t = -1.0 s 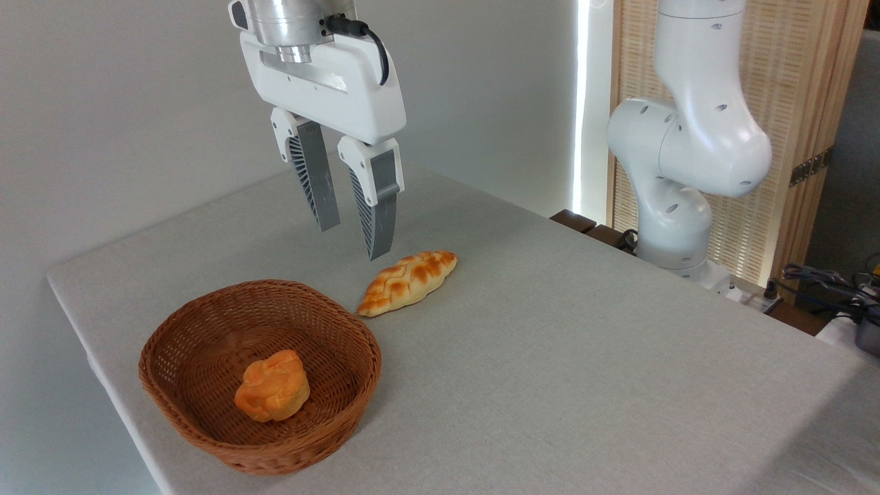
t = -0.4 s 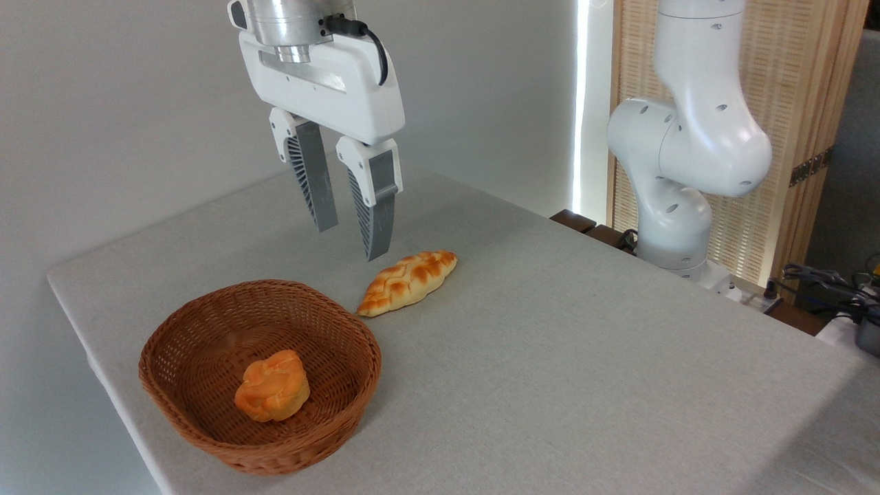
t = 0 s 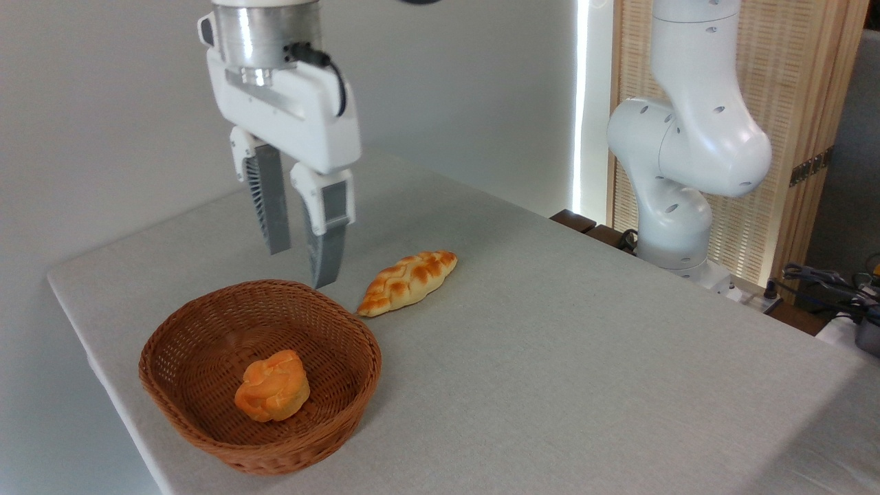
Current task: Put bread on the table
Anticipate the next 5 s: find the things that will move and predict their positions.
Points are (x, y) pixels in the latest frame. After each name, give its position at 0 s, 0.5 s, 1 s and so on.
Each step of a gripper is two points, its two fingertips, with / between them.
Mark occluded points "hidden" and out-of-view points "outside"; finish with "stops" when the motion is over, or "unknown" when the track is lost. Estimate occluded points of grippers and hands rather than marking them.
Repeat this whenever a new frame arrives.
round orange bread bun: (272, 385) (272, 385) (272, 385) (274, 387) (275, 388) (273, 375) (292, 316) (424, 296) (441, 311) (457, 329) (461, 333)
robot gripper: (279, 250)/(325, 285) (234, 327)/(265, 366) (253, 345)/(275, 388) (261, 357)/(277, 398) (267, 369)/(277, 405) (267, 364)/(275, 386) (285, 307)/(295, 325) (416, 286)/(425, 304) (433, 305)/(441, 326) (422, 298)/(436, 332) (333, 242)/(371, 275)

